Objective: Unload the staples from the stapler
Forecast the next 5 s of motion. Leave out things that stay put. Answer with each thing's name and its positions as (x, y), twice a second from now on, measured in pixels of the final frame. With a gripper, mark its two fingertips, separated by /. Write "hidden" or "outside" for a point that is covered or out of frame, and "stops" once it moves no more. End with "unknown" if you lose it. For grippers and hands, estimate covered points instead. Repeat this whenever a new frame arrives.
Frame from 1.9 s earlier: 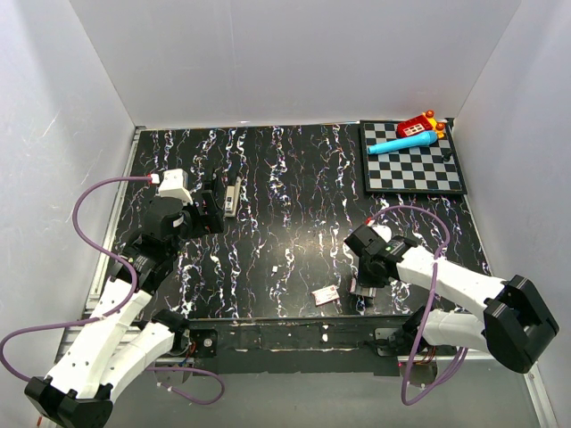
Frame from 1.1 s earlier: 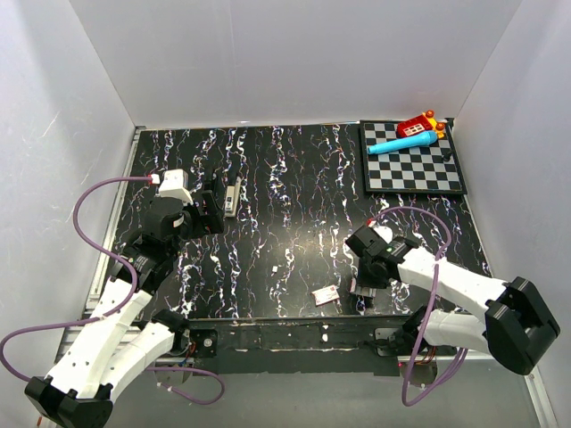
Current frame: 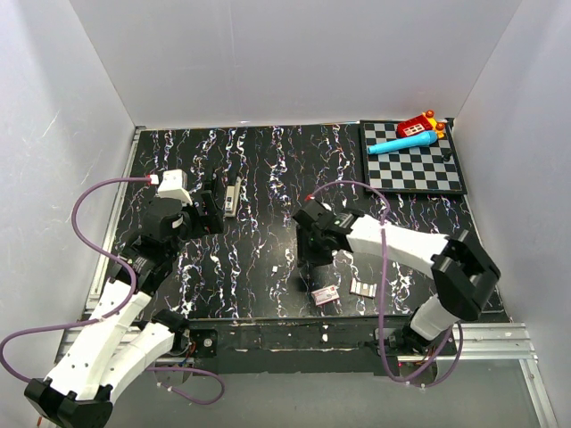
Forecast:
robot's right gripper: (299, 264)/(313, 264) (276, 260)/(291, 261) (267, 266)/(283, 266) (270, 269)/(283, 269) (269, 269)/(279, 269) (269, 269)/(274, 269) (270, 269)/(273, 269) (292, 263)/(295, 263) (336, 275)/(339, 275) (354, 281)/(357, 282) (361, 286)/(364, 286)

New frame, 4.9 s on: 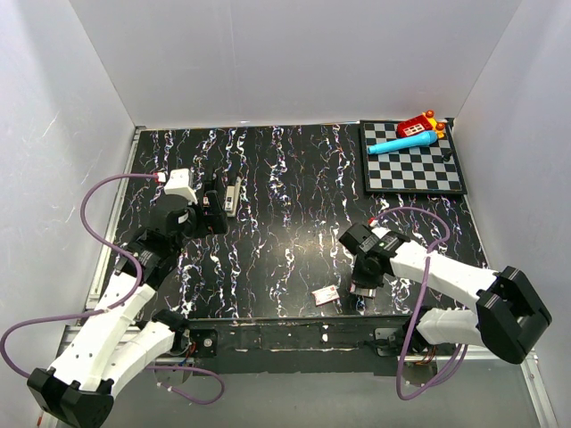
robot's left gripper: (192, 215)/(225, 212) (192, 216)/(225, 212) (192, 216)/(225, 212) (192, 216)/(225, 213) (192, 216)/(225, 213) (201, 218)/(233, 217) (227, 230)/(257, 232) (248, 243)/(277, 246) (249, 246)/(277, 248) stops
robot's right gripper: (360, 285)/(363, 285) (362, 286)/(365, 287) (362, 286)/(365, 287) (361, 286)/(366, 287) (360, 285)/(367, 287) (366, 283)/(374, 285) (375, 284)/(382, 287) (374, 290)/(380, 292) (372, 287)/(382, 291) stops

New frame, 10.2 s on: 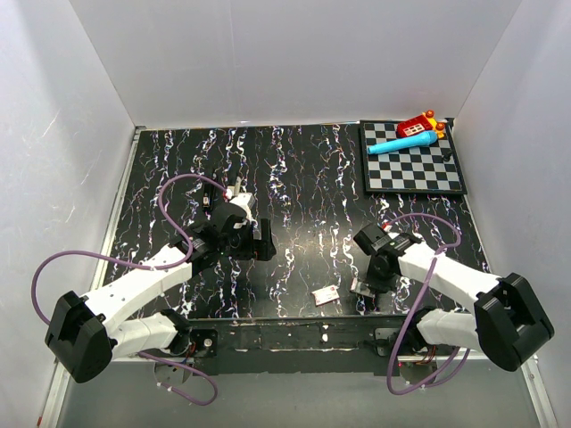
small strip of staples: (362, 288) (356, 287) (352, 286) (353, 290) (354, 292) (351, 292) (346, 292) hidden hidden hidden hidden
staple box inner tray: (363, 288) (357, 287) (352, 286) (353, 290) (354, 292) (351, 292) (346, 292) (339, 293) (332, 294) (327, 294) hidden
white and red staple box sleeve: (326, 295) (326, 295) (326, 295) (326, 295) (325, 295) (323, 294) (318, 294) (316, 294) stops
robot's left gripper: (245, 249)/(275, 251) (247, 259)/(276, 262) (262, 285)/(286, 290) (279, 295)/(287, 297) (289, 297)/(291, 297) (297, 299)/(298, 299) stops
robot's right gripper: (375, 291)/(375, 291) (372, 288)/(372, 288) (362, 288)/(362, 288) (365, 292)/(365, 292) (366, 294)/(366, 294) (362, 293)/(362, 293) (356, 293)/(356, 293) (346, 292)/(346, 292) (342, 293)/(342, 293) (334, 294)/(334, 294) (328, 292)/(328, 292)

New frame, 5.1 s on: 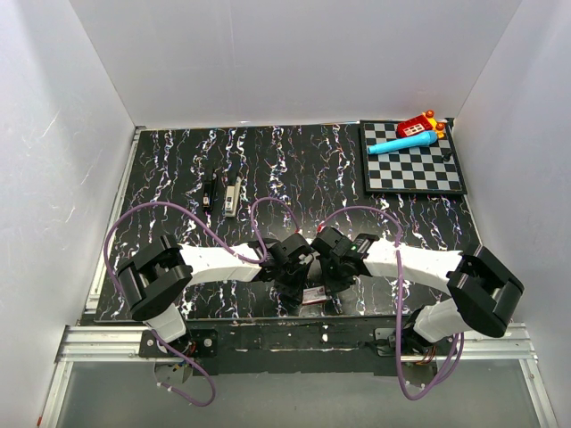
robot's left gripper: (300, 298)/(300, 298) (300, 298)/(300, 298) (300, 298)/(300, 298) (300, 298)/(300, 298) (300, 298)/(300, 298) (300, 298)/(300, 298) (299, 298)/(300, 298) (292, 292)/(295, 293) (273, 269)/(297, 279) (262, 249)/(293, 261) (250, 221)/(284, 233)
robot's right gripper: (328, 292)/(328, 292) (329, 293)/(331, 292) (332, 288)/(336, 288) (336, 288)/(336, 288) (331, 293)/(331, 293) (327, 297)/(327, 297) (330, 296)/(330, 296) (339, 290)/(339, 290) (336, 279)/(349, 278) (335, 259)/(360, 256) (343, 231)/(375, 227)

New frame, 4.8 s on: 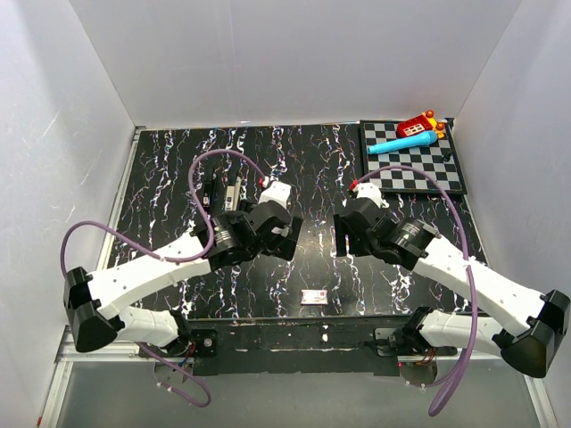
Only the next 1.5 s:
robot's left gripper: (257, 232)/(290, 243) (244, 208)/(280, 221) (229, 187)/(268, 198) (228, 185)/(267, 196)
robot's right gripper: (340, 245)/(367, 241) (349, 220)/(382, 216) (359, 205)/(394, 202) (363, 199)/(399, 197)

